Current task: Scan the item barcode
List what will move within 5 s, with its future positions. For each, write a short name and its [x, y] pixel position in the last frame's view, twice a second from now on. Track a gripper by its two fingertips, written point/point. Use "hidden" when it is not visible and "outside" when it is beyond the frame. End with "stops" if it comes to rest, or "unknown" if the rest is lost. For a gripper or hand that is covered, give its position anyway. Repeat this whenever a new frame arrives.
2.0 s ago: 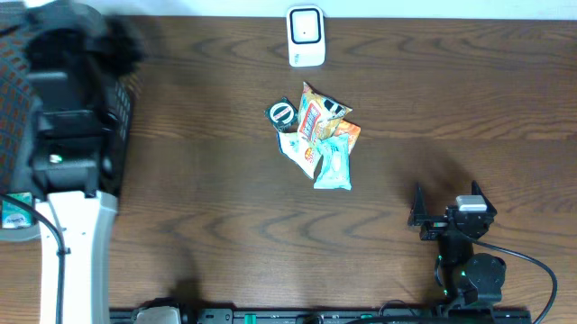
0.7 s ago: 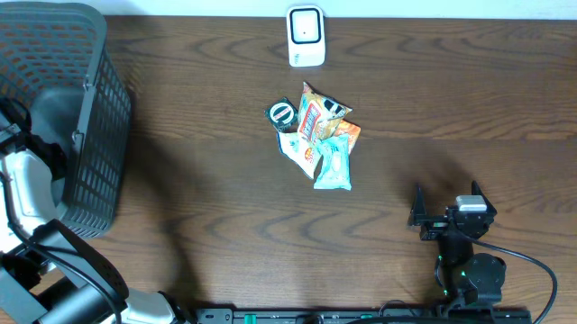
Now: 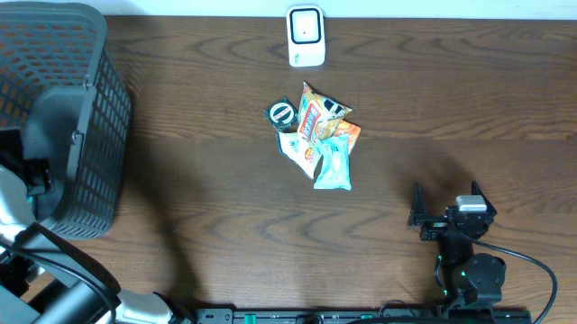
small teal tissue pack: [20, 205] hidden hidden hidden [4, 49] [207, 70] [227, 93] [247, 116] [262, 135] stops
robot's left gripper: outside/[41, 179] [10, 204]/[42, 202] [12, 214]/[41, 209] [5, 190]/[12, 187] outside [208, 73]/[212, 72] [255, 116]/[261, 116] [251, 111]/[287, 115] [208, 147]/[251, 148] [179, 153]/[227, 150] [172, 166]/[218, 159]
robot's right gripper: [418, 184]/[469, 182] [418, 184]/[469, 182] [418, 184]/[469, 182] [418, 184]/[469, 182] [418, 184]/[469, 182] [418, 184]/[469, 182] [418, 184]/[469, 182] [418, 184]/[469, 182] [418, 184]/[469, 182] [418, 184]/[469, 182] [393, 224]/[424, 182]

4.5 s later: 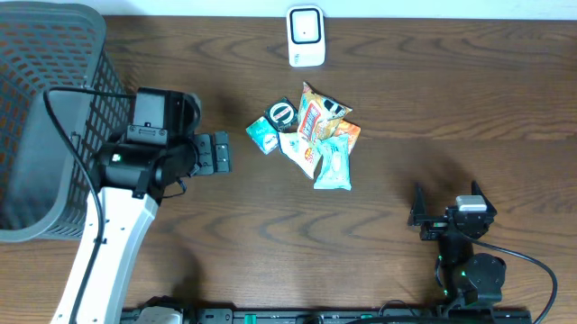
light blue wipes packet: [334, 163] [334, 163] [334, 163] [334, 163] [334, 163] [334, 163] [334, 163] [337, 164] [346, 166] [353, 167] hidden
robot's left gripper: [179, 153]/[227, 150] [172, 166]/[218, 159] [161, 169]/[206, 161] [149, 171]/[194, 161] stops
robot's right gripper: [418, 184]/[469, 182] [393, 224]/[424, 182] [422, 218]/[476, 160] [349, 146]/[377, 122] [333, 146]/[364, 148] [335, 145]/[369, 151] [327, 165]/[365, 172] [333, 141]/[367, 146] [327, 158]/[339, 159] [368, 147]/[370, 147] [447, 151]/[449, 151]

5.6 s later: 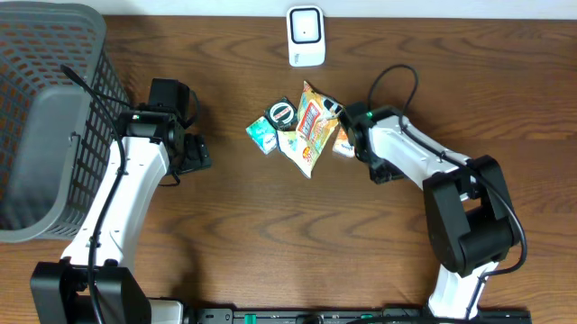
light blue wipes packet: hidden hidden hidden [415, 172] [370, 166] [343, 179] [362, 187] [360, 191] [357, 175] [347, 97] [308, 99]
robot's right gripper: [396, 173]/[423, 167] [412, 166]/[450, 164] [421, 166]/[449, 168] [436, 171]/[436, 171] [352, 144]/[352, 144] [338, 174]/[338, 174] [373, 174]/[387, 180] [354, 166]/[376, 172] [350, 167]/[350, 167] [343, 77]/[343, 77] [309, 84]/[309, 84]

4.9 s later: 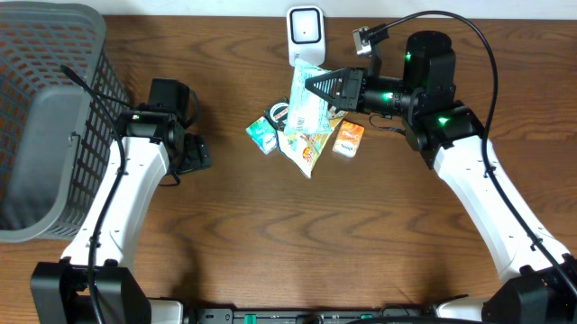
light blue wipes packet: [308, 99] [309, 100] [311, 104] [345, 125] [426, 159] [436, 179] [427, 183] [427, 183] [420, 182] [393, 146] [381, 113]
robot's right gripper: [309, 84]/[309, 84] [310, 87]/[310, 87] [311, 91]/[311, 91] [329, 106]/[329, 106] [442, 144]/[442, 144] [420, 170]/[438, 169] [400, 142]/[446, 140] [421, 170]/[449, 174] [424, 182]/[425, 182] [382, 118]/[382, 118] [349, 50]/[355, 49]

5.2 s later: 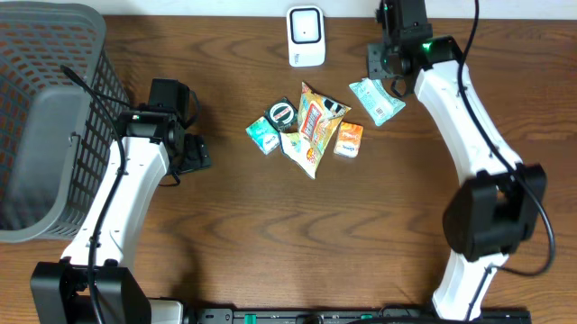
light blue wipes packet: [377, 100] [376, 101] [383, 105] [404, 113] [405, 113] [404, 114] [400, 118] [394, 129] [388, 133] [389, 146] [389, 148]
robot's right gripper: [371, 58]/[392, 56] [372, 92]/[395, 95] [378, 103]/[378, 103] [420, 103]/[420, 103] [408, 91]/[436, 99] [403, 103]/[418, 110] [397, 113]/[397, 113] [393, 121]/[393, 121] [385, 146]/[399, 141] [376, 115]/[404, 110] [387, 142]/[390, 141]

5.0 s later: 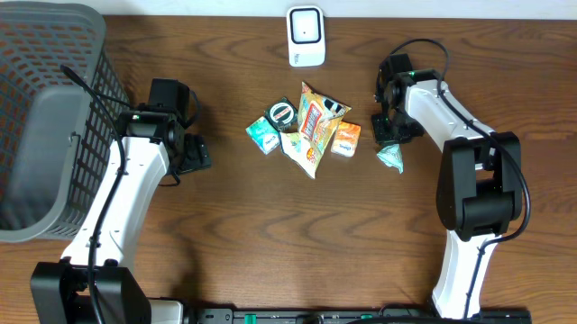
light blue wipes packet: [389, 148] [380, 127] [385, 124] [395, 138] [399, 137] [391, 138] [383, 141] [377, 130] [355, 79] [325, 31] [307, 2]
robot's right gripper: [387, 142]/[390, 141] [382, 111]/[383, 111] [378, 112]/[380, 111] [389, 132]/[407, 125] [410, 121]/[419, 122] [393, 130]/[404, 131] [384, 133]/[397, 135] [382, 135]/[382, 135] [356, 51]/[357, 51] outside [319, 12]/[320, 12]

